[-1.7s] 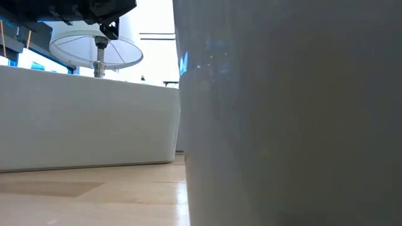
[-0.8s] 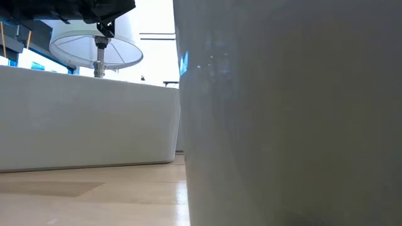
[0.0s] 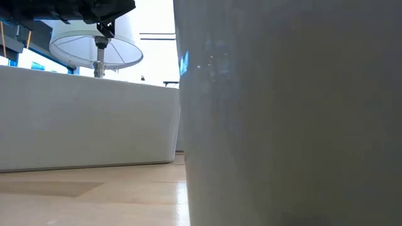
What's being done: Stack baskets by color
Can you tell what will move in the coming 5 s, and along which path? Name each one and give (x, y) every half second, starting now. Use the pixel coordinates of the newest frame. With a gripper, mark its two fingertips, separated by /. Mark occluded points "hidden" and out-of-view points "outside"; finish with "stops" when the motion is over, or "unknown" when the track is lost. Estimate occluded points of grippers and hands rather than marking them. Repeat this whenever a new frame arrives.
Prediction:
robot's left gripper: (137, 5)/(137, 5) (137, 5)/(137, 5) (137, 4)/(137, 4) (137, 5)/(137, 5) (137, 5)/(137, 5) (137, 6)/(137, 6) (137, 9)/(137, 9) (136, 11)/(136, 11) (137, 5)/(133, 0) (139, 8)/outside (139, 8)/outside
robot's right gripper: (261, 92)/(261, 92) (264, 106)/(264, 106) (265, 108)/(266, 108) (262, 107)/(270, 108) (285, 107)/(292, 105) (254, 71)/(259, 79) (247, 45)/(251, 54) (248, 45)/(251, 54) (247, 45)/(251, 54) (249, 50)/(250, 54) (250, 43)/(250, 43)

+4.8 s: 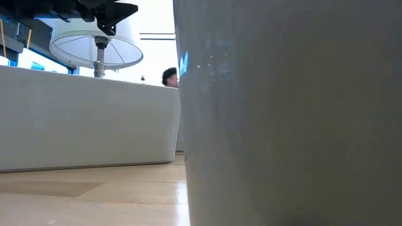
small white basket with handles: hidden hidden hidden hidden hidden hidden hidden hidden hidden (28, 29) (93, 40)
robot's left gripper: (139, 8)/outside outside outside (15, 59)/outside outside outside outside outside outside outside outside

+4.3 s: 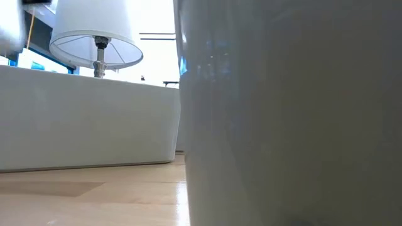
small white basket with handles: (3, 25) (67, 36) (132, 47) (185, 57) (192, 68) (195, 81) (198, 98) (200, 111) (200, 114) stops
robot's left gripper: (5, 2)/(5, 2) outside (163, 17)/(163, 17) (169, 37)/(169, 37) (180, 52)/(180, 52) (173, 58)/(173, 58) (167, 80)/(167, 80) (162, 89)/(162, 89) (165, 90)/(165, 90) stops
robot's right gripper: (251, 49)/(251, 49) (250, 47)/(250, 47) (253, 44)/(253, 44) (259, 48)/(259, 48) (261, 45)/(261, 45) (262, 44)/(262, 44) (262, 40)/(262, 40) stops

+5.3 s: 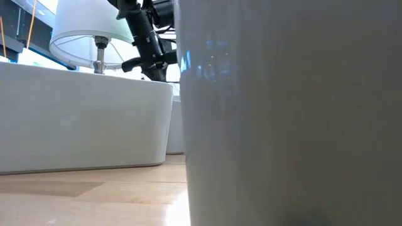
large white basket: (78, 119) (77, 119) (76, 119) (76, 119) (75, 119) (72, 118) (67, 117) stops
silver lamp with white shade: (97, 55) (97, 55) (97, 55) (96, 52) (93, 46) (95, 43) (102, 48) (96, 44) (94, 44) (92, 82) (92, 93)
white basket with handles: (189, 127) (188, 127) (187, 127) (185, 127) (184, 127) (181, 127) (176, 126) stops
robot's left gripper: (162, 89)/(162, 89) (162, 99)/(162, 99) (159, 98)/(161, 99) (156, 88)/(165, 88) (176, 43)/(184, 40) (183, 29)/(186, 28) (181, 31)/(181, 31) (180, 31)/(180, 31) (180, 31)/(180, 31) (180, 29)/(180, 29) (176, 21)/(176, 21)
robot's right gripper: (262, 41)/(262, 41) (262, 41)/(262, 41) (263, 42)/(263, 42) (263, 43)/(263, 43) (262, 44)/(262, 44) (262, 43)/(262, 43) (262, 44)/(262, 44) (248, 56)/(248, 56) (213, 84)/(213, 84) (193, 105)/(193, 105) (194, 109)/(194, 109)

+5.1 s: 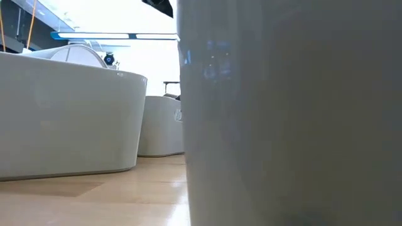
silver lamp with white shade: (92, 94) (92, 94) (92, 94) (92, 94) (92, 94) (92, 94) (90, 93) (89, 93) (88, 86) (93, 57) (102, 49)
robot's left gripper: (172, 18)/(173, 18) (149, 42)/(152, 47) (120, 69)/(112, 77) (111, 82)/(96, 86) (104, 98)/(89, 103) (106, 105)/(93, 111) (101, 105)/(96, 107) (102, 104)/(96, 106) (110, 95)/(105, 99) (116, 64)/(110, 67) (128, 63)/(121, 66)
robot's right gripper: (197, 103)/(197, 103) (205, 77)/(205, 77) (205, 77)/(205, 77) (204, 76)/(204, 76) stops

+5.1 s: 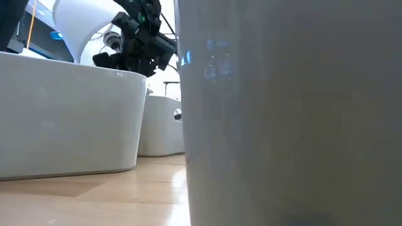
silver lamp with white shade: (104, 49) (95, 49) (87, 50) (79, 50) (91, 53) (98, 54) (95, 55) (101, 57) (107, 60) (107, 74) (102, 96)
robot's left gripper: (130, 66)/(123, 69) (123, 67)/(115, 69) (111, 70)/(104, 71) (101, 68)/(93, 69) (114, 77)/(106, 79) (119, 78)/(111, 79) (115, 74)/(106, 76) (122, 71)/(113, 73) (123, 70)/(114, 73) (125, 70)/(112, 73) (108, 89)/(108, 89)
robot's right gripper: (202, 74)/(202, 74) (202, 72)/(202, 72) (201, 71)/(201, 71) (200, 69)/(200, 69) (200, 68)/(200, 68) (200, 68)/(200, 68) (185, 85)/(185, 85) (159, 119)/(159, 119) (156, 123)/(156, 123) (156, 129)/(156, 129) (157, 132)/(157, 132)

